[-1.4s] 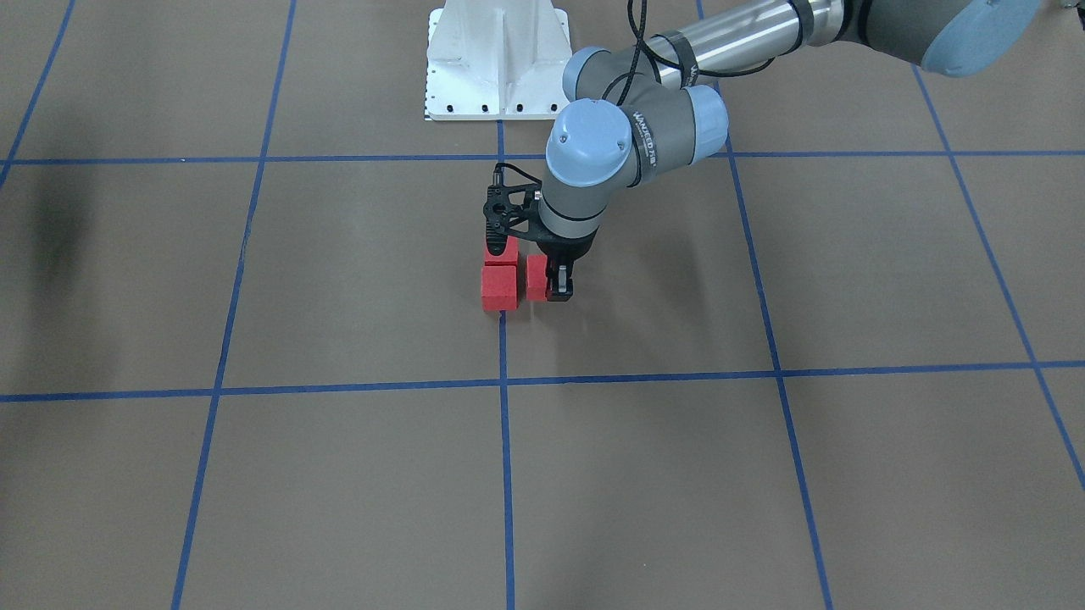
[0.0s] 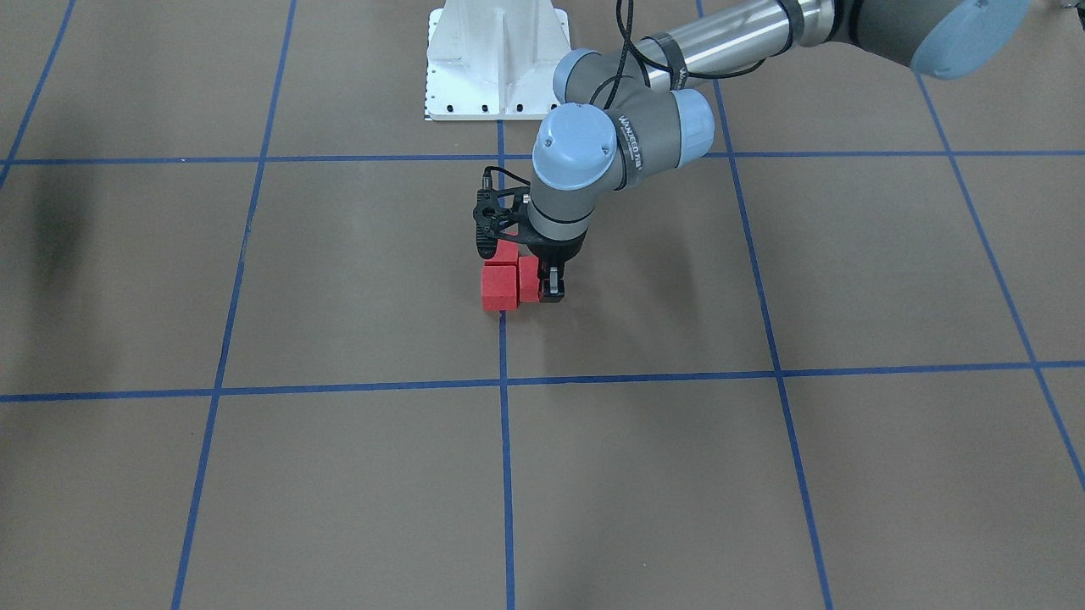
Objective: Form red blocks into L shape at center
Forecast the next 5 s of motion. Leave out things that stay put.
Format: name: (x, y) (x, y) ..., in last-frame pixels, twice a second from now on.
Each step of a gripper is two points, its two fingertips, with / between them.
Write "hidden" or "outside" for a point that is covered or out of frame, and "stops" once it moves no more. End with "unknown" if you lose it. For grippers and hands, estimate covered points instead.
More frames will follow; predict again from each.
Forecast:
robot's left gripper: (544, 295)/(543, 264) (544, 297)/(544, 266) (544, 299)/(544, 268) (544, 301)/(543, 270) (543, 301)/(542, 270) (543, 301)/(542, 270) (544, 307)/(542, 260) (540, 306)/(539, 252) (620, 342)/(608, 286) (873, 382)/(827, 328) outside

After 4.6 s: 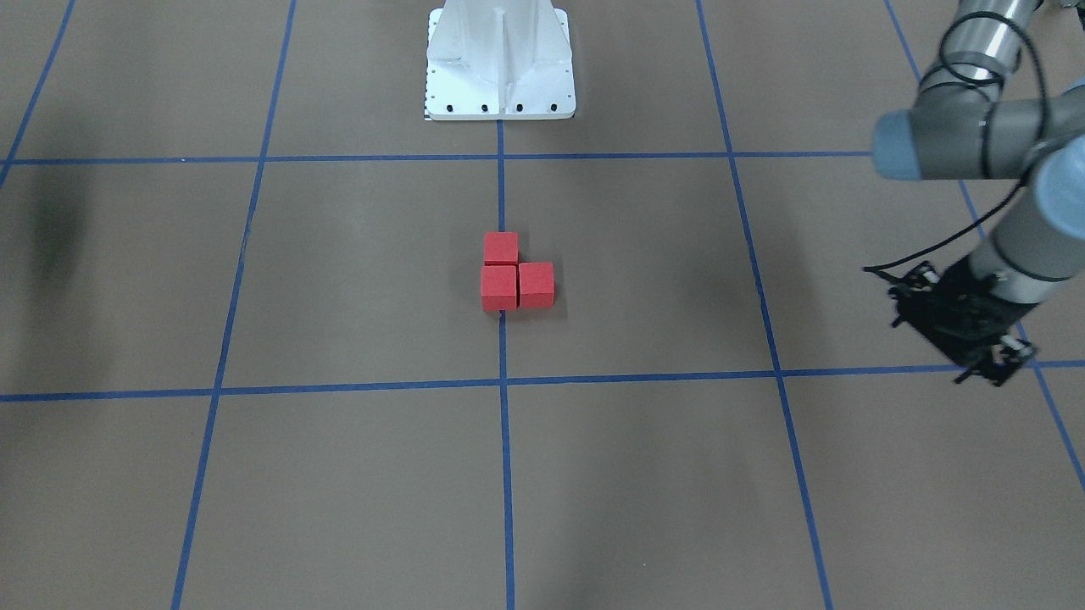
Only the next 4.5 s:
robot's left gripper: (954, 377)/(897, 326) outside outside outside stops

